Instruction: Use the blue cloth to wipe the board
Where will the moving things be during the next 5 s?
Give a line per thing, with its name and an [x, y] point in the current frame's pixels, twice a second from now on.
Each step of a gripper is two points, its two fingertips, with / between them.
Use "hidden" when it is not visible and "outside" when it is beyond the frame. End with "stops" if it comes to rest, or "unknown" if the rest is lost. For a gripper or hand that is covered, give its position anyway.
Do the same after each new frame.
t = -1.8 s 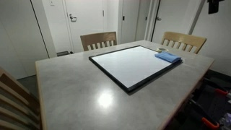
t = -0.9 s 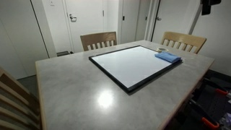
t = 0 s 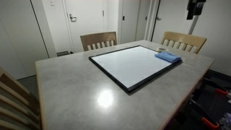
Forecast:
gripper: [189, 19]/[197, 16] [188, 19]/[195, 15] [186, 22]/[194, 19] [180, 27]/[187, 27] [175, 31]/[180, 33] [174, 35]/[178, 37] [174, 36]/[179, 38] [169, 39]/[178, 42] [164, 45]/[174, 47] [162, 47]/[172, 49] [162, 48]/[172, 50]

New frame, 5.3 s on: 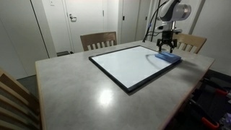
gripper: [160, 52]/[171, 53] [158, 51]/[168, 53] [158, 53]/[168, 55] [159, 53]/[169, 54] [161, 54]/[171, 54] [161, 54]/[167, 55] [163, 55]/[164, 55] [163, 55]/[164, 55] stops

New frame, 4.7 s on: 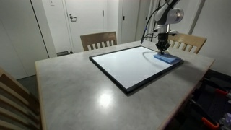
blue cloth: [167, 58] [166, 58] [164, 57] [161, 56] [158, 54] [153, 53] [149, 51] [146, 50] [143, 49] [141, 50] [138, 50]
gripper: [162, 55]/[162, 55] [161, 55]/[162, 55] [159, 54]/[160, 54] [156, 53]/[157, 53] [154, 51]/[154, 52] [150, 50]/[150, 50] [146, 49]/[146, 49] [142, 47]/[142, 48] [139, 47]/[140, 47] [137, 47]/[137, 47] [135, 48]/[135, 48]

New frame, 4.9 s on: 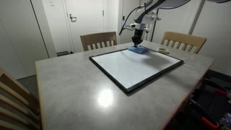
blue cloth: [139, 50] [136, 51] [135, 51] [136, 52] [136, 52] [138, 53] [140, 55] [143, 57] [147, 60] [151, 62] [155, 64]
black-framed whiteboard: [134, 66] [134, 66] [134, 66] [134, 66] [134, 66] [135, 67] [136, 69] [137, 70] [138, 72] stops
gripper: [135, 48]/[135, 48] [132, 48]/[132, 48] [131, 48]/[131, 48] [131, 49]/[132, 49] [132, 50]/[133, 50] [134, 51]/[134, 51] [136, 52]/[137, 52] [139, 54]/[139, 54] [142, 56]/[143, 56] [147, 57]/[147, 57] [150, 59]/[151, 59]

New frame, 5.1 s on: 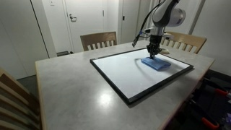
blue cloth: [156, 64] [160, 65] [162, 67] [165, 68] [165, 69] [163, 70] [159, 72] [156, 73] [155, 73] [153, 72] [149, 69]
black-framed whiteboard: [139, 72] [139, 72] [139, 72] [139, 72] [138, 72] [137, 73] [135, 73] stops
gripper: [151, 59]/[151, 59] [154, 60]/[154, 61] [157, 62]/[157, 62] [159, 63]/[160, 63] [159, 63]/[159, 63] [156, 64]/[156, 64] [152, 65]/[153, 66] [150, 66]/[150, 66] [149, 66]/[149, 67] [147, 65]/[148, 65] [145, 63]/[145, 63]

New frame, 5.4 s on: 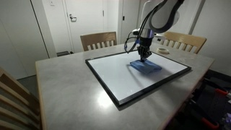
blue cloth: [146, 67] [140, 63] [137, 60] [135, 58] [132, 56] [128, 57] [123, 58] [120, 59] [119, 60] stops
gripper: [141, 61]/[142, 62] [136, 58]/[136, 58] [134, 54]/[134, 54] [131, 52]/[132, 53] [129, 51]/[130, 52] [126, 52]/[126, 53] [121, 54]/[121, 54] [117, 55]/[117, 55] [116, 56]/[116, 56] stops

